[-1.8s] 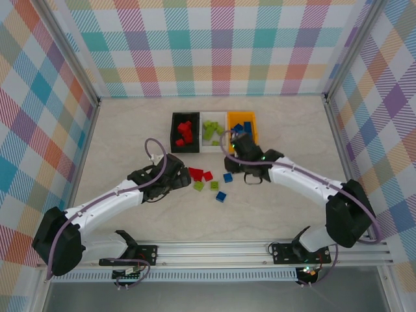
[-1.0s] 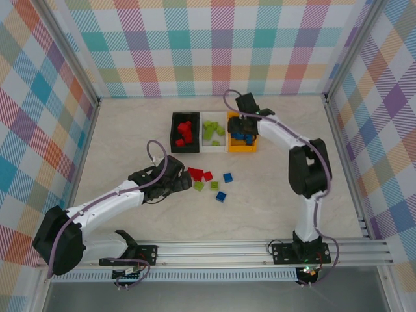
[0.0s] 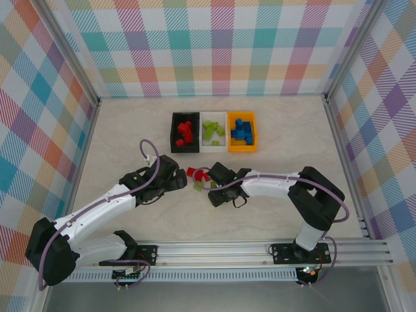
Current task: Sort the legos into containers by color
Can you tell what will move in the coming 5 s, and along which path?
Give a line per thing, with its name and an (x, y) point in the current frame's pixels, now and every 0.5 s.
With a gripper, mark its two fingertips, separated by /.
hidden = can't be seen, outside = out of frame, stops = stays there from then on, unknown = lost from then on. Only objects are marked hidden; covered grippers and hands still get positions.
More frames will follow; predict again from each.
green lego brick: (198, 186) (198, 186) (198, 186) (198, 186) hidden hidden hidden hidden hidden (215, 135) (215, 135)
robot's left gripper: (156, 182)/(180, 177) (156, 182)/(179, 177) (159, 184)/(182, 179) (165, 187)/(188, 183) (186, 181)/(203, 182) (192, 184)/(203, 187) (194, 176)/(201, 178) (205, 129)/(211, 129) (207, 130)/(221, 130) (178, 148)/(202, 145) (157, 178)/(181, 174)
robot's right gripper: (215, 199)/(227, 192) (216, 194)/(223, 190) (231, 128)/(239, 128) (228, 124)/(242, 124) (232, 153)/(246, 153) (235, 153)/(249, 153) (236, 154)/(250, 154) (238, 158)/(252, 159) (238, 165)/(252, 166) (212, 184)/(226, 181) (208, 185)/(221, 182)

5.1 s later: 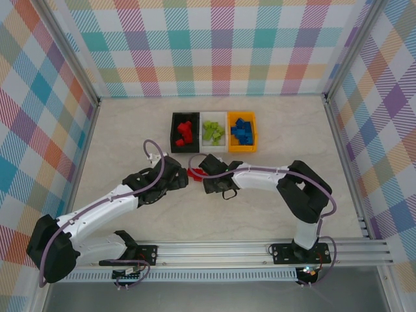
robot's left gripper: (157, 178)/(181, 174) (157, 178)/(181, 174) (157, 177)/(181, 173) (158, 179)/(182, 175) (160, 180)/(183, 176) (161, 182)/(185, 179) (162, 182)/(185, 179) (163, 180)/(186, 177) (163, 181)/(187, 177) (167, 180)/(189, 177) (180, 173)/(196, 171)
robot's right gripper: (209, 186)/(221, 184) (212, 186)/(219, 184) (206, 135)/(213, 135) (204, 129)/(216, 129) (216, 147)/(231, 146) (225, 178)/(239, 177) (221, 176)/(232, 174) (225, 170)/(231, 168) (235, 124)/(242, 124) (233, 127)/(245, 127) (231, 150)/(244, 149)

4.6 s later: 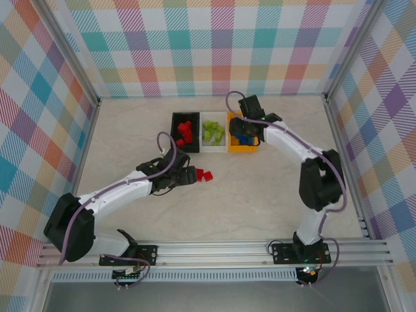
robot's left gripper: (171, 177)/(191, 174) (181, 173)/(195, 171) (174, 173)/(185, 170) (167, 174)/(181, 170) (171, 178)/(182, 176) (176, 168)/(183, 167) (184, 126)/(190, 124) (177, 130)/(194, 125) (163, 163)/(185, 155) (155, 175)/(177, 167) (155, 178)/(177, 170)
robot's right gripper: (233, 128)/(246, 128) (232, 152)/(245, 152) (229, 151)/(242, 151) (215, 164)/(228, 162) (218, 166)/(231, 164) (219, 165)/(232, 163) (220, 166)/(233, 164) (217, 174)/(231, 172) (206, 183)/(218, 179) (206, 181)/(217, 177) (205, 179)/(214, 174)

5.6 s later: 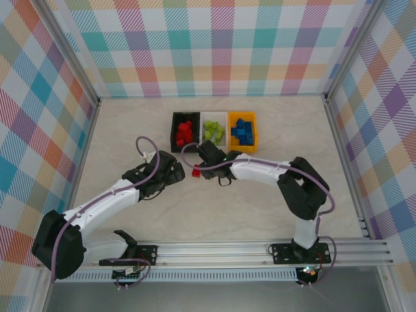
long red lego brick: (196, 171) (196, 171) (196, 171) hidden hidden hidden hidden (190, 132) stops
robot's left gripper: (155, 179)/(177, 171) (154, 183)/(177, 175) (158, 185)/(180, 178) (183, 172)/(202, 171) (192, 170)/(202, 171) (188, 159)/(195, 159) (182, 122)/(188, 120) (172, 124)/(194, 119) (149, 135)/(173, 128) (125, 153)/(148, 149) (130, 159)/(152, 157)
robot's right gripper: (206, 169)/(212, 166) (190, 126)/(196, 124) (184, 126)/(196, 123) (211, 141)/(225, 139) (227, 158)/(241, 156) (228, 157)/(242, 155) (228, 157)/(243, 156) (231, 153)/(252, 152) (245, 152)/(270, 153) (255, 151)/(279, 151) (282, 151)/(306, 153)

